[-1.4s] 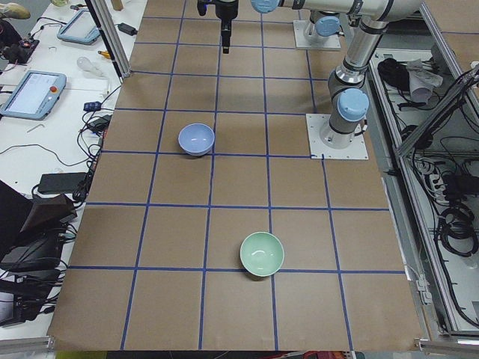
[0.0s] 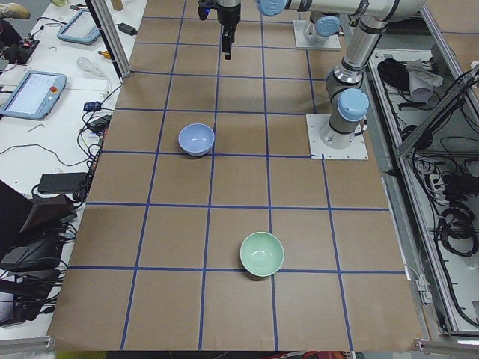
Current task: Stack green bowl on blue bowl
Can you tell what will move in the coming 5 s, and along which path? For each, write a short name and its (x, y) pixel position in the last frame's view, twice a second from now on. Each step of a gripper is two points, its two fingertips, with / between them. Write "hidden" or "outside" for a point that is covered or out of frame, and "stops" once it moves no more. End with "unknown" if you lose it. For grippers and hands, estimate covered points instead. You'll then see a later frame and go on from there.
robot's left gripper: (228, 60)/(231, 45) (230, 82)/(238, 65) (238, 129)/(252, 110) (252, 188)/(274, 173) (261, 225)/(288, 221) (270, 246)/(295, 246) (268, 254)/(292, 255) (269, 257)/(293, 258) (270, 259)/(291, 261) (278, 262)/(282, 263) (278, 262)/(282, 262)

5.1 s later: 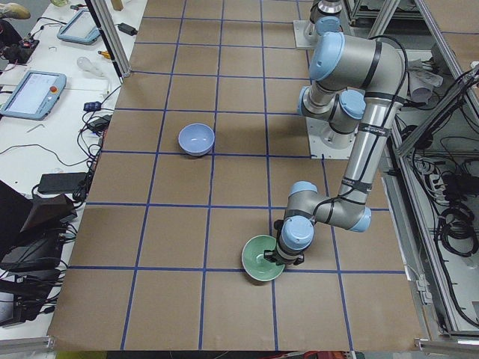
green bowl: (263, 258) (232, 221) (201, 185) (183, 154) (181, 129) (189, 128) (193, 132) (195, 134) stops
robot's left gripper: (278, 262)/(282, 263) (266, 254)/(267, 254) (224, 207)/(226, 208) (199, 150)/(201, 151) (198, 130)/(199, 130) (207, 135)/(209, 136) (211, 138)/(213, 138) (200, 134)/(216, 135) (197, 107)/(220, 105) (205, 74)/(223, 64) (214, 58)/(221, 43)

